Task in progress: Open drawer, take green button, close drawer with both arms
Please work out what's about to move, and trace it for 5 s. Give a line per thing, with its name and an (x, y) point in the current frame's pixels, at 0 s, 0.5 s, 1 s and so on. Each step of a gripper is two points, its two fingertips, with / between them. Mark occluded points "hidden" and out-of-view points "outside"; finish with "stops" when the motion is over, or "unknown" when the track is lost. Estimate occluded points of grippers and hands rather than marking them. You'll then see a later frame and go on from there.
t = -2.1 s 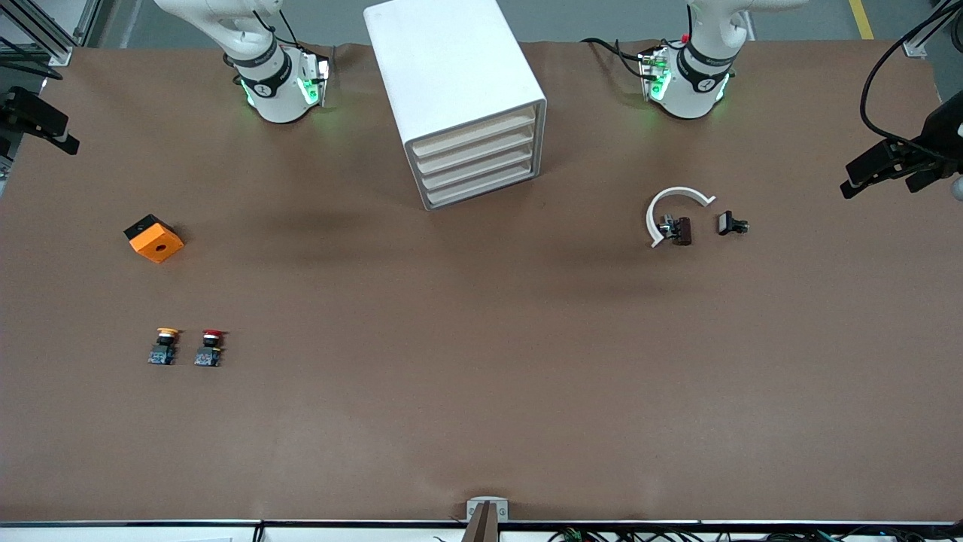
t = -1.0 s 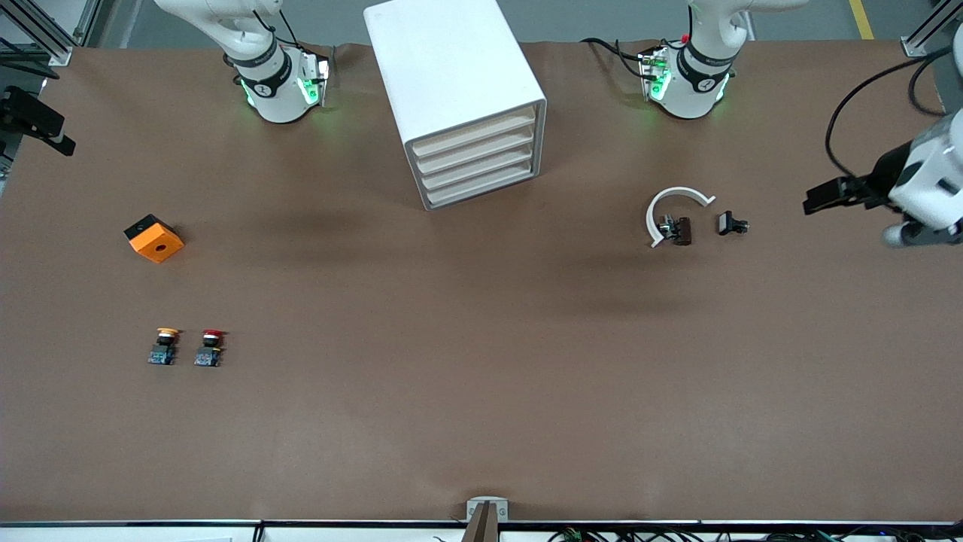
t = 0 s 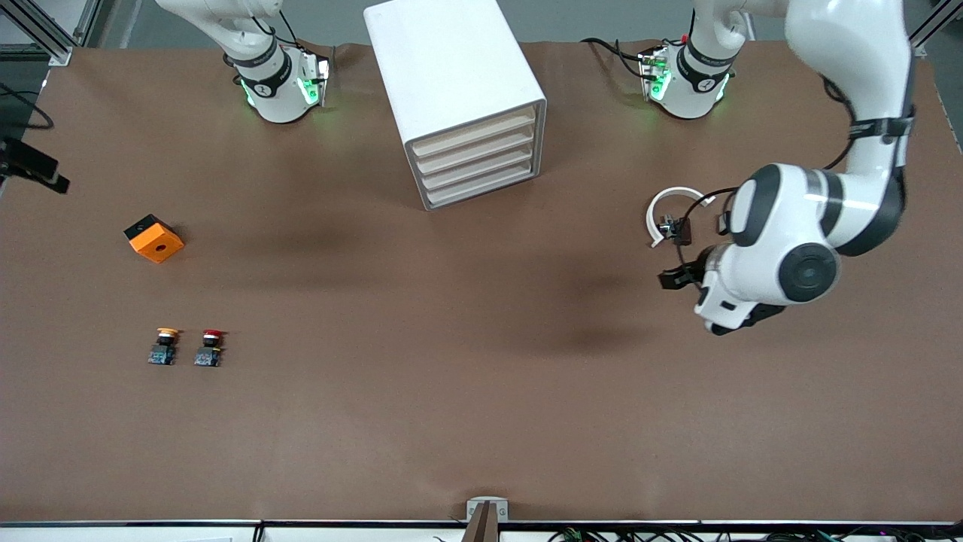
white drawer: (466, 128) (466, 128) (466, 128) (466, 128) (466, 128) (466, 128) (469, 137) (477, 159) (481, 172) stops
robot's left gripper: (668, 274)/(710, 257) (585, 284)/(611, 250) (547, 249)/(562, 214) (521, 215)/(527, 184) (512, 180)/(515, 161) (512, 149)/(514, 138) (514, 145)/(514, 143) (527, 175)/(528, 173) (538, 199)/(538, 197) (540, 224)/(547, 203) (547, 248)/(569, 215)
robot's right gripper: (5, 186)/(66, 189) (32, 223)/(88, 227) (24, 222)/(80, 227) (36, 220)/(88, 232) (67, 221)/(115, 237) (116, 221)/(162, 242) (196, 223)/(238, 249) (296, 228)/(337, 254) (363, 231)/(401, 257) (412, 226)/(446, 253) (435, 213)/(466, 241)

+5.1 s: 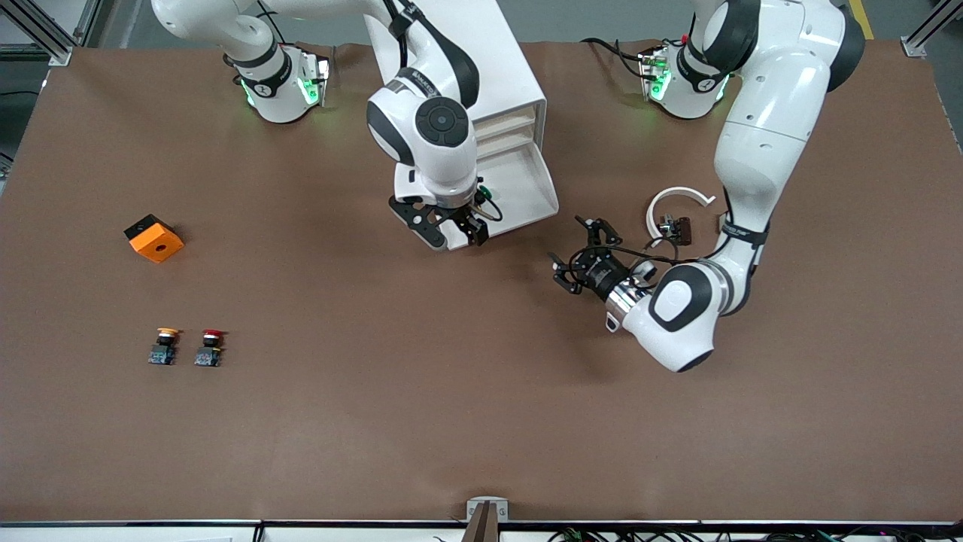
green push button: (474, 200) (474, 200) (474, 200) (474, 200) (474, 200) (474, 200) (474, 200) (477, 206) (429, 231) (326, 261) (240, 278)
robot's left gripper: (551, 251)/(575, 218) (576, 274)/(608, 245) (595, 319)/(627, 291) (599, 341)/(632, 314) (593, 343)/(630, 320) (571, 338)/(609, 318) (556, 325)/(595, 308) (562, 325)/(602, 308) stops
robot's right gripper: (440, 212)/(471, 240) (449, 201)/(481, 227) (455, 195)/(486, 219) (454, 195)/(486, 219) (453, 197)/(484, 221) (452, 196)/(483, 219) (457, 202)/(476, 216) (459, 209)/(473, 220) (415, 232)/(432, 243) (320, 273)/(340, 281) (212, 286)/(233, 289)

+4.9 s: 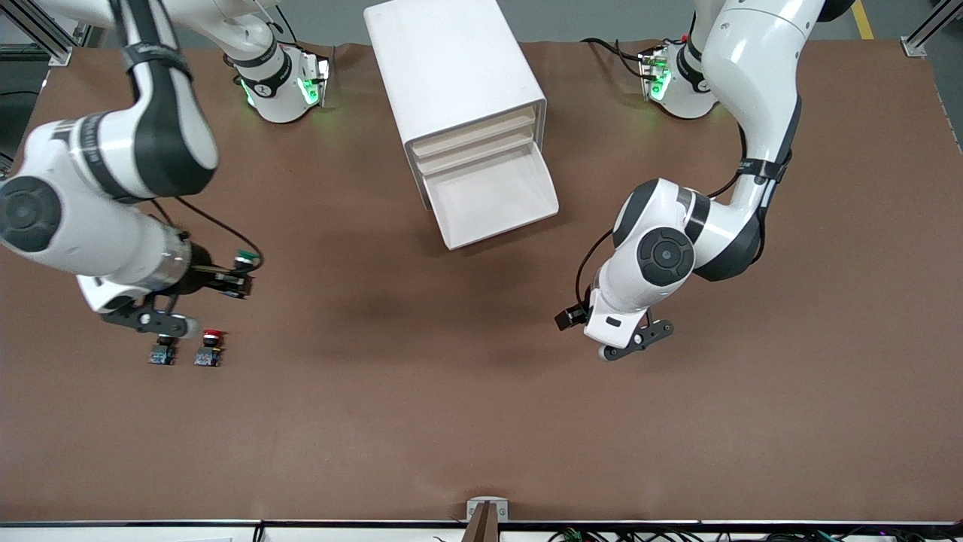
white drawer: (483, 178) (483, 178) (483, 178) (483, 178) (483, 178) (483, 178) (483, 178) (475, 155) (469, 135) stops
green push button: (239, 273) (242, 295) (245, 317) (248, 334) (253, 343) stops
robot's left gripper: (567, 323)/(606, 305) (572, 325)/(611, 307) (568, 322)/(608, 305) (530, 312)/(571, 301) (508, 285)/(548, 278) (493, 266)/(532, 260) (480, 250)/(519, 243) (468, 232)/(505, 224) (457, 208)/(493, 198) (452, 187)/(487, 178) (452, 188)/(488, 178)
robot's right gripper: (230, 284)/(250, 289) (216, 308)/(235, 309) (232, 332)/(250, 332) (235, 348)/(253, 348) (239, 354)/(257, 354) (239, 354)/(256, 354) (231, 353)/(263, 354) (202, 338)/(246, 339) (113, 274)/(165, 277) (60, 233)/(117, 238) (43, 232)/(101, 234)

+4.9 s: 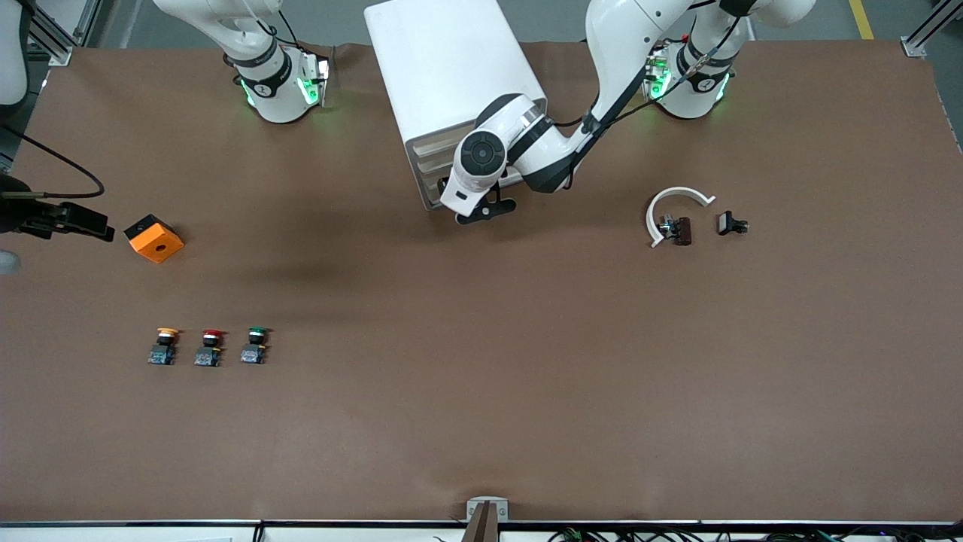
robot's left gripper: (452, 187)/(488, 177) (468, 215)/(505, 201) (544, 221)/(589, 211) (620, 232)/(668, 220) (720, 235)/(770, 220) (790, 214)/(845, 209) (823, 193)/(880, 191) (828, 198)/(886, 195) (823, 215)/(884, 211) (859, 214)/(920, 209) (858, 209)/(920, 204)
robot's right gripper: (52, 233)/(109, 235) (36, 230)/(93, 232) (23, 223)/(82, 226) (22, 212)/(81, 215) outside/(44, 189) (1, 166)/(63, 168) (18, 156)/(78, 157) (16, 151)/(76, 152) (18, 147)/(78, 147) (24, 146)/(84, 145) (14, 153)/(76, 148)

